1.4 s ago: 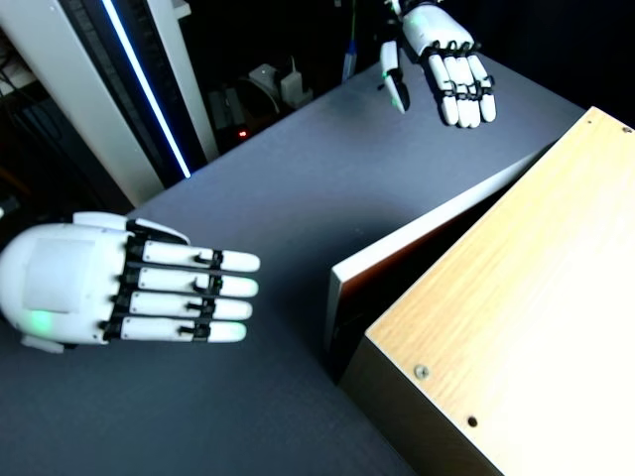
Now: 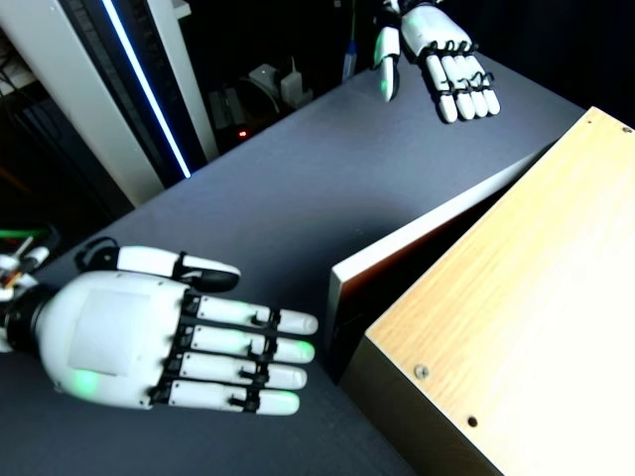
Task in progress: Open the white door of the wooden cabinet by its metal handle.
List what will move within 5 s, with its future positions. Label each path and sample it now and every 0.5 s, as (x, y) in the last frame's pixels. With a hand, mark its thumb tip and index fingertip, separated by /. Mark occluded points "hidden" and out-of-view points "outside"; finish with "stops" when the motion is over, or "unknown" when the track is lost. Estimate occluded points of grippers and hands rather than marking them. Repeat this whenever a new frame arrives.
white cabinet door with brown inner face: (427, 250) (427, 250) (427, 250) (426, 248) (421, 240) (416, 231) (411, 215) (408, 205) (408, 196) (410, 181) (414, 166)
left robot hand: (238, 276)/(316, 324) (253, 279)/(331, 333) (259, 270)/(336, 327) (261, 273)/(341, 321) (258, 268)/(339, 306) (246, 254)/(327, 284) (238, 221)/(321, 252) (233, 196)/(318, 225) (235, 184)/(317, 203) (241, 168)/(322, 176) (248, 148)/(330, 146)
right robot hand: (387, 100)/(450, 121) (387, 100)/(454, 116) (387, 100)/(453, 117) (385, 101)/(449, 120) (386, 101)/(450, 120) (389, 101)/(453, 119) (391, 100)/(454, 117) (391, 99)/(455, 116) (392, 99)/(456, 116) (397, 98)/(461, 112) (405, 96)/(469, 106)

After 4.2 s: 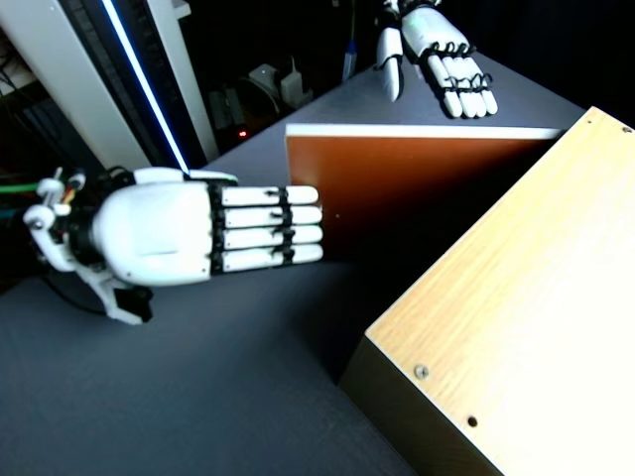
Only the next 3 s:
white cabinet door with brown inner face: (408, 190) (412, 175) (418, 161) (428, 151) (436, 143) (440, 140) (440, 140)
left robot hand: (237, 180)/(317, 194) (244, 160)/(326, 164) (256, 138)/(336, 134) (276, 115)/(348, 103) (291, 96)/(357, 80) (287, 105)/(357, 95) (273, 129)/(354, 129)
right robot hand: (393, 99)/(456, 116) (400, 97)/(464, 110) (405, 96)/(470, 106) stops

